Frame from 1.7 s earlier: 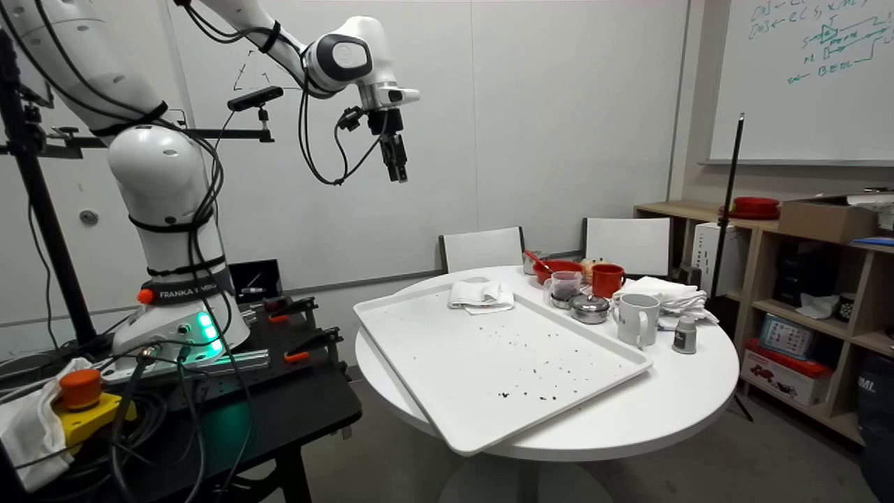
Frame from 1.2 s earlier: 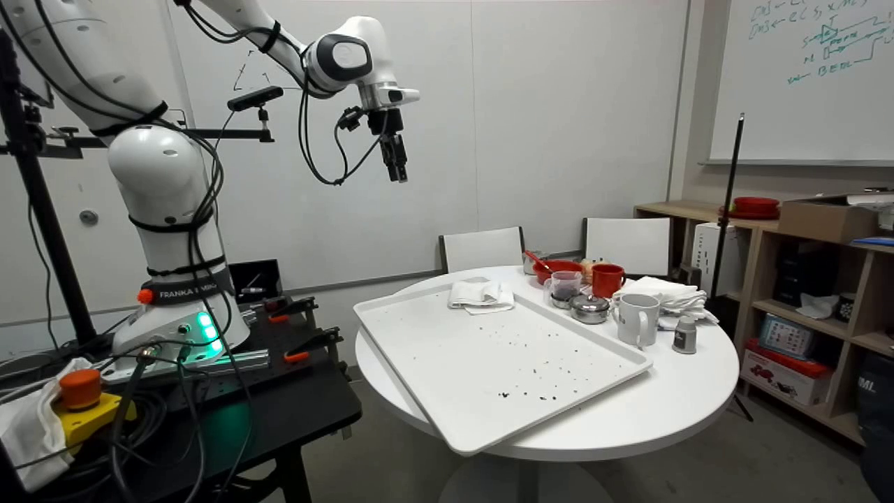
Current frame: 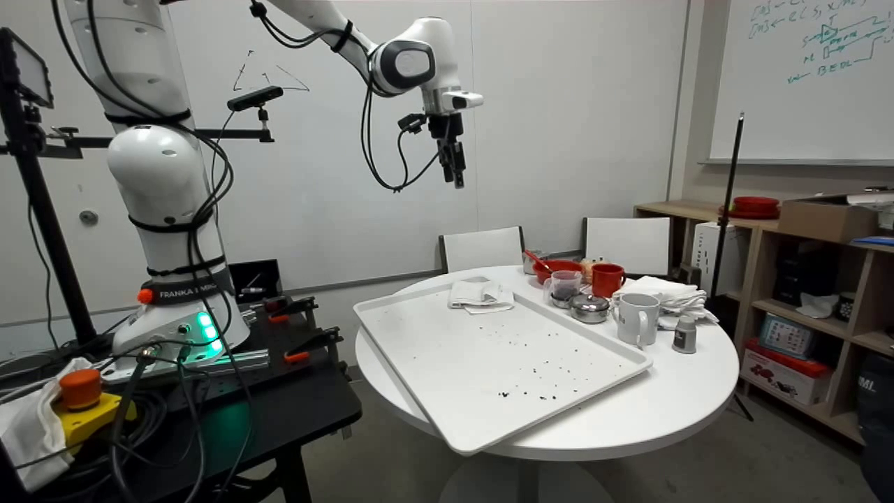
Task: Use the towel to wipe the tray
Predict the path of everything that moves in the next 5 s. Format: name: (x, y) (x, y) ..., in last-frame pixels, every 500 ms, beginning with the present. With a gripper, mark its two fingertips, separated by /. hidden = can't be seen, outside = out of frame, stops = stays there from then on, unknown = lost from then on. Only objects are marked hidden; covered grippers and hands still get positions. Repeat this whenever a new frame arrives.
gripper: (462, 189)/(452, 184) (484, 218)/(473, 212) (490, 226)/(478, 221) (494, 230)/(481, 225) (501, 244)/(481, 244) (505, 249)/(479, 252) (505, 260)/(476, 261) (501, 276)/(471, 273) (504, 283)/(476, 282) (505, 289)/(477, 288) (502, 292)/(475, 291)

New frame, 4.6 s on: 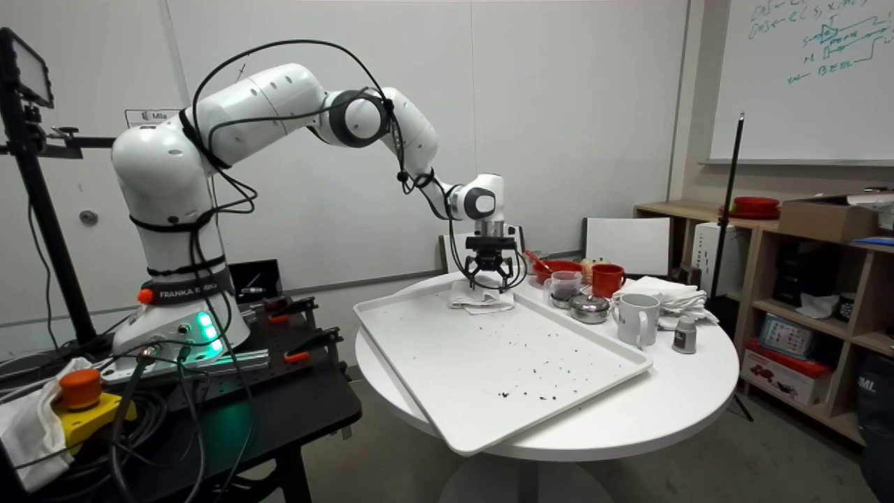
white towel with red stripes: (481, 295) (481, 295) (481, 295) (481, 295) (483, 298) (487, 302) (492, 308) (503, 317) (517, 329) (532, 341) (543, 339)
gripper: (503, 291)/(476, 290) (503, 293)/(476, 291) (499, 297)/(487, 296) (493, 296)/(491, 295) (490, 296)/(488, 296) (498, 299)/(496, 299) (506, 306)/(504, 305) (506, 310)/(504, 309) (515, 321)/(514, 320) (534, 336)/(533, 334) (557, 348)/(557, 346)

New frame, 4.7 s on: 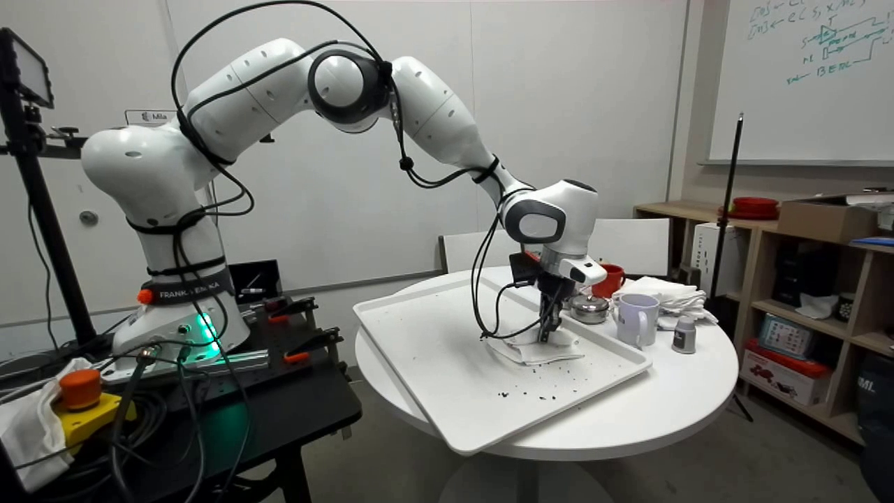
white towel with red stripes: (536, 345) (547, 336) (557, 328) (542, 307) (512, 288) (482, 288) (463, 291) (466, 294) (470, 299) (479, 303) (480, 304)
gripper: (543, 342)/(542, 341) (563, 346)/(563, 344) (572, 316)/(572, 314) (548, 267)/(547, 265) (509, 254)/(508, 253) (464, 259)/(463, 258) (439, 270)/(438, 269) (460, 274)/(459, 272) (462, 296)/(461, 295) (477, 299)/(475, 299) (476, 296)/(475, 296)

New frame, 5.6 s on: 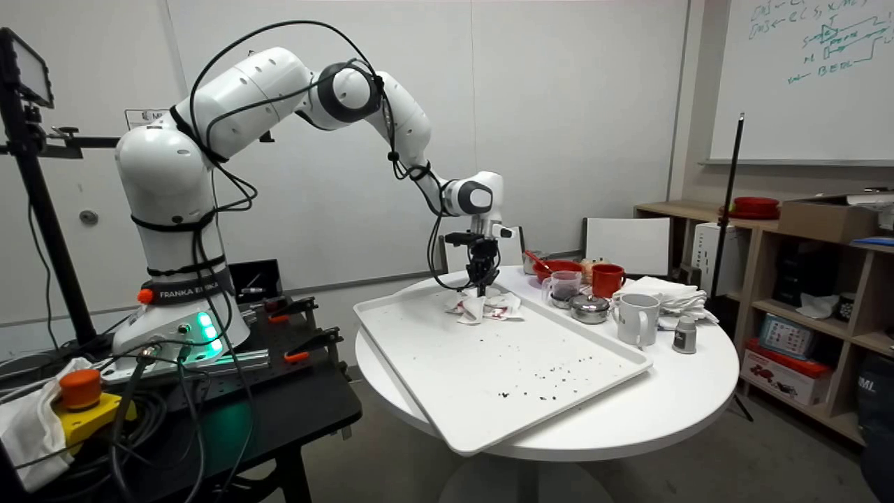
white towel with red stripes: (482, 305) (483, 306) (481, 309) (480, 313) (480, 319) (491, 332) (513, 351) (535, 366) (540, 358) (538, 342) (523, 328)
gripper: (481, 300)/(479, 300) (484, 303)/(481, 302) (476, 305)/(474, 305) (476, 311)/(475, 310) (474, 317)/(473, 316) (482, 327)/(482, 326) (506, 342)/(506, 341) (531, 351)/(531, 350) (539, 332)/(539, 331) (535, 307)/(535, 306) (507, 293)/(506, 292)

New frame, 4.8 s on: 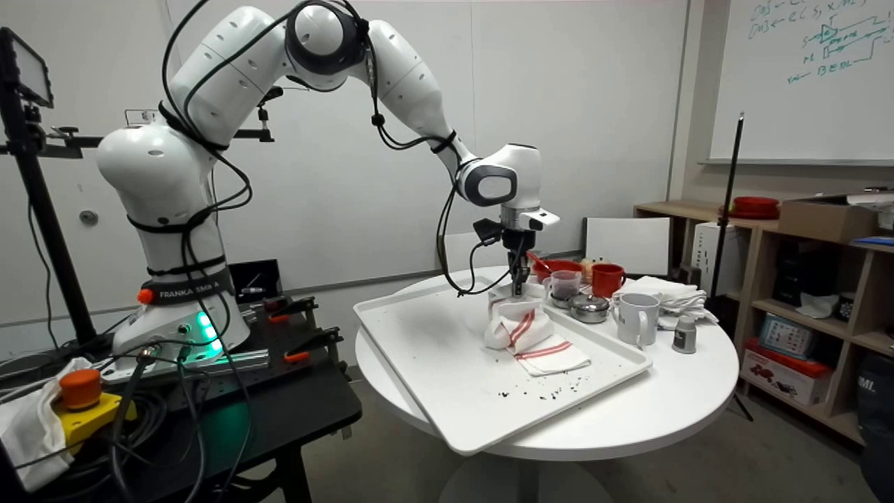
white towel with red stripes: (532, 333) (510, 322) (483, 311) (455, 302) (431, 297) (439, 296) (443, 301) stops
gripper: (518, 296)/(518, 296) (491, 292)/(490, 292) (463, 290)/(462, 290) (432, 282)/(431, 282) (408, 270)/(407, 269) (439, 268)/(438, 267) (443, 286)/(442, 285) (454, 300)/(453, 299) (461, 300)/(451, 296) (468, 276)/(449, 271) (460, 254)/(440, 250)

